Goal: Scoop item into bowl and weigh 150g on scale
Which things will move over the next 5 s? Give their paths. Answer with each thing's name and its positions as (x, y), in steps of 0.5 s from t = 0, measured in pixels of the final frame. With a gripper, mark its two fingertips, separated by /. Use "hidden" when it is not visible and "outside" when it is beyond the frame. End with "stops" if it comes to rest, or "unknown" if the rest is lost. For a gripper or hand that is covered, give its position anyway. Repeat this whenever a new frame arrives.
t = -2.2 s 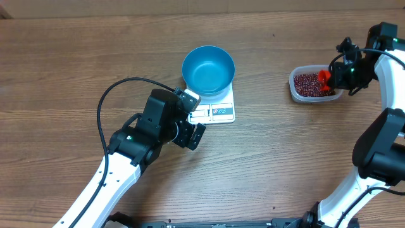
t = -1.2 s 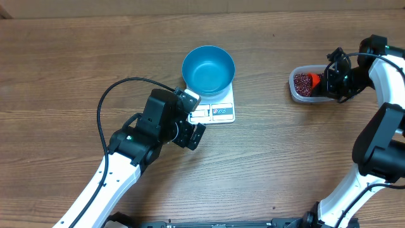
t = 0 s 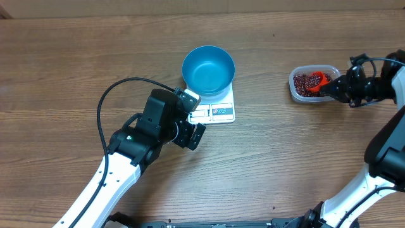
orange measuring scoop: (318, 83) (322, 80) (304, 71) (263, 58) (238, 60) (219, 64) hidden hidden hidden hidden (223, 48)
robot's right gripper: (321, 90)/(321, 90) (329, 89)/(329, 89) (314, 82)/(314, 82) (271, 70)/(271, 70) (227, 67)/(227, 67) (220, 73)/(220, 73) (222, 73)/(222, 73) (221, 70)/(221, 70) stops

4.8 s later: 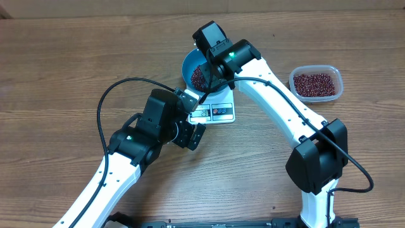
orange measuring scoop: hidden (238, 48) (297, 46) hidden hidden hidden (318, 77) (311, 81) (309, 84) (311, 84) (314, 84)
robot's right gripper: (219, 70)/(219, 70) (240, 56)/(240, 56) (315, 62)/(315, 62) (333, 89)/(333, 89) (336, 89)/(336, 89) (329, 95)/(329, 95) (320, 96)/(320, 96) (308, 96)/(308, 96) (308, 97)/(308, 97) (305, 98)/(305, 98) (305, 95)/(305, 95)

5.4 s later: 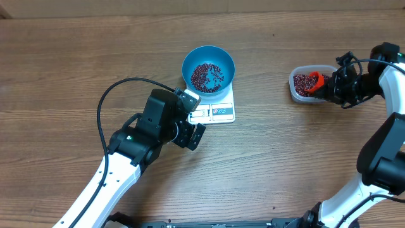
orange measuring scoop: (316, 84) (305, 76) (294, 68) (266, 56) (238, 58) (221, 60) hidden (280, 41) (291, 52) (310, 69) (316, 76)
robot's right gripper: (315, 95)/(315, 95) (324, 93)/(324, 93) (315, 87)/(315, 87) (268, 72)/(268, 72) (228, 77)/(228, 77) (223, 71)/(223, 71) (228, 69)/(228, 69) (246, 65)/(246, 65) (324, 72)/(324, 72) (322, 91)/(322, 91) (319, 94)/(319, 94)

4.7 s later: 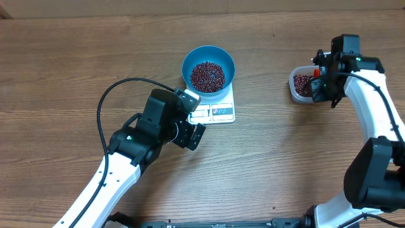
orange measuring scoop: (318, 76) (317, 76) (322, 75) (317, 78) (314, 80) (310, 82) (306, 85) (314, 82) (320, 79) (306, 71) (273, 60)
robot's right gripper: (320, 94)/(320, 94) (321, 93)/(321, 93) (324, 93)/(324, 93) (317, 96)/(317, 96) (311, 97)/(311, 97) (299, 104)/(299, 104) (301, 100)/(301, 100) (313, 96)/(313, 96) (318, 93)/(318, 93) (310, 87)/(310, 87) (277, 80)/(277, 80)

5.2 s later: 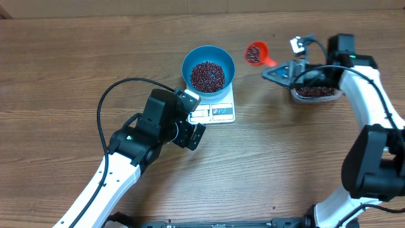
orange measuring scoop: (259, 55) (238, 57) (216, 58) hidden hidden (280, 53) (314, 66) (312, 77) (311, 86) (314, 82) (326, 71)
robot's right gripper: (261, 74)/(261, 74) (222, 80)/(222, 80) (219, 76)/(219, 76) (226, 73)/(226, 73) (224, 76)/(224, 76) (262, 72)/(262, 72) (313, 87)/(313, 87) (314, 103)/(314, 103) (311, 113)/(311, 113) (313, 105)/(313, 105) (328, 105)/(328, 105)

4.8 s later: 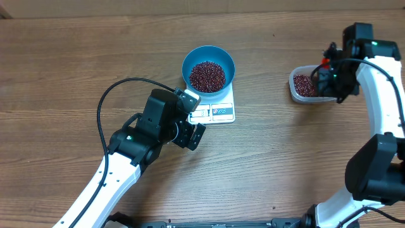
orange measuring scoop: (326, 66) (326, 79) (315, 81) (302, 82) (302, 83) (307, 82) (313, 81) (305, 78) (287, 70) (252, 62) (224, 60)
robot's right gripper: (324, 95)/(324, 95) (329, 111)/(329, 111) (323, 108)/(323, 108) (308, 110)/(308, 110) (300, 110)/(300, 110) (306, 105)/(306, 105) (309, 103)/(309, 103) (304, 103)/(304, 103) (285, 97)/(285, 97) (246, 81)/(246, 81) (226, 87)/(226, 87)

